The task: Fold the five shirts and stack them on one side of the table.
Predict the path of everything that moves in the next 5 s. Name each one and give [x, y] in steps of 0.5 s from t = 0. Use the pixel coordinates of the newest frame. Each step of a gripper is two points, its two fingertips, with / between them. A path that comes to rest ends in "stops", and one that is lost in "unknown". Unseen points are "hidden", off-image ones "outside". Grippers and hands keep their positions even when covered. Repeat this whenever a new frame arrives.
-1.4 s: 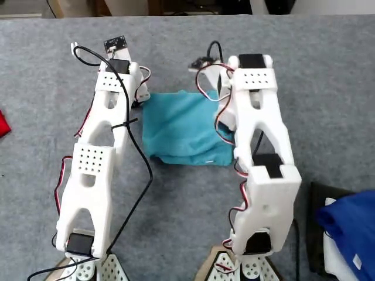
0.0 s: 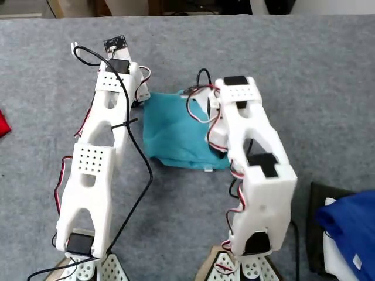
left gripper: [139, 105]/[142, 104] [139, 105]/[142, 103] [139, 104]/[142, 103] [139, 104]/[142, 102] [139, 104]/[142, 102] [139, 105]/[142, 103] [137, 108]/[140, 107] [136, 105]/[139, 103] [135, 103]/[138, 102] [130, 105]/[134, 104] [148, 110]/[155, 109]
right gripper: [226, 155]/[221, 158] [230, 132]/[226, 134] [235, 110]/[231, 110] [237, 97]/[233, 97] [238, 93]/[234, 93] [245, 88]/[241, 88] [252, 100]/[248, 100] [249, 115]/[245, 115] stops

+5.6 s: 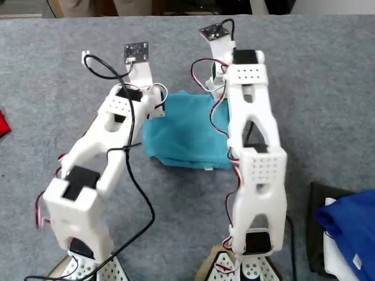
teal shirt: [187, 131] [186, 127] [186, 128] [187, 128] [187, 128] [188, 127] [188, 127] [188, 127] [188, 128] [206, 133] [252, 145]
left gripper: [154, 114]/[161, 113] [148, 109]/[155, 108] [142, 85]/[148, 85] [144, 118]/[152, 122] [147, 147]/[156, 149] [146, 136]/[156, 137] [143, 116]/[156, 115] [146, 112]/[168, 112] [151, 113]/[162, 114] [173, 120]/[178, 121] [219, 135]/[225, 136]
right gripper: [227, 107]/[223, 107] [226, 107]/[221, 107] [229, 95]/[224, 95] [224, 117]/[215, 117] [224, 113]/[216, 114] [228, 107]/[220, 107] [233, 100]/[226, 100] [233, 125]/[223, 128] [224, 128]/[217, 129] [240, 137]/[235, 137] [291, 157]/[287, 156]

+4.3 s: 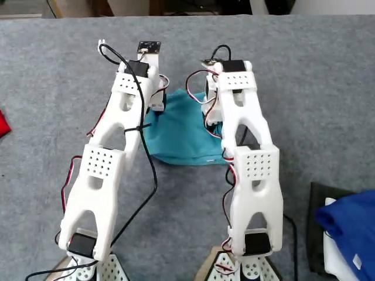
teal shirt: [187, 128] [234, 140] [280, 153] [326, 165] [335, 186] [345, 207] [354, 228] stops
red shirt: [3, 125] [3, 125] [3, 125] [3, 125] [3, 125] [3, 125] [3, 125] [3, 125] [3, 125] [3, 125] [7, 115]
left gripper: [154, 114]/[159, 115] [201, 129]/[206, 130] [247, 143]/[253, 145] [294, 158]/[300, 160] [285, 152]/[294, 155] [276, 146]/[288, 149] [267, 140]/[281, 144] [85, 92]/[98, 89] outside outside outside
right gripper: [219, 129]/[214, 129] [271, 149]/[266, 148] [322, 169]/[318, 167] [374, 188]/[370, 186] outside outside outside [279, 162]/[267, 159] [251, 159]/[239, 157] [230, 156]/[219, 155] [230, 156]/[219, 155]

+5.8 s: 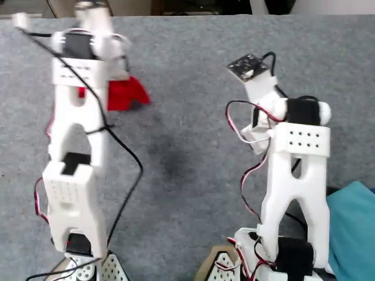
red shirt: [109, 91] [139, 122] [138, 136] [147, 131] [180, 122] [223, 130] [231, 133] [233, 133] [236, 132] [256, 130] [252, 132]
left gripper: [112, 79]/[118, 78] [86, 107]/[118, 98] [28, 144]/[68, 136] [12, 164]/[46, 160] [11, 165]/[44, 161] [11, 164]/[44, 160] [21, 158]/[55, 154] [32, 151]/[66, 147] [33, 151]/[67, 147] [38, 147]/[72, 143] [42, 144]/[76, 141]
right gripper: [265, 152]/[254, 149] [234, 153]/[223, 152] [187, 142]/[177, 143] [187, 119]/[180, 120] [240, 106]/[236, 106] [301, 123]/[296, 120] [265, 117]/[258, 116] [216, 109]/[207, 110] [220, 115]/[215, 116] [286, 117]/[282, 116] [261, 124]/[257, 124]

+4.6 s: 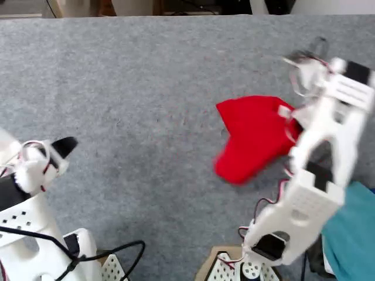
red shirt: [262, 134] [249, 132] [211, 144] [167, 164] [168, 165] [167, 165] [167, 165] [170, 156] [180, 130] [189, 117] [189, 122]
left gripper: [43, 143]/[77, 140] [41, 145]/[75, 141] [40, 145]/[74, 142] outside [26, 140]/[56, 137] [51, 154]/[71, 151] [75, 168]/[86, 165] [72, 152]/[75, 150] [61, 122]/[65, 120] [84, 126]/[88, 124] [104, 119]/[121, 110]
right gripper: [302, 128]/[298, 125] [251, 123]/[246, 123] [182, 134]/[177, 135] [125, 153]/[122, 156] [137, 150]/[132, 152] [161, 141]/[155, 142] [184, 132]/[177, 132] [194, 108]/[189, 109] [222, 77]/[217, 77] [240, 72]/[235, 72] [235, 93]/[231, 93]

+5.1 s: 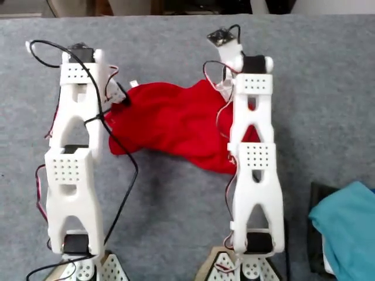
red shirt: [188, 124] [183, 129] [179, 134] [178, 135] [178, 135] [175, 133] [171, 128] [167, 128] stops
left gripper: [108, 117]/[128, 105] [104, 133]/[122, 127] [100, 150]/[116, 148] [99, 140]/[111, 138] [99, 130]/[106, 128] [94, 115]/[99, 112] [84, 95]/[89, 92] [79, 98]/[84, 95] [74, 101]/[84, 92] [72, 96]/[91, 82] [75, 100]/[94, 85]

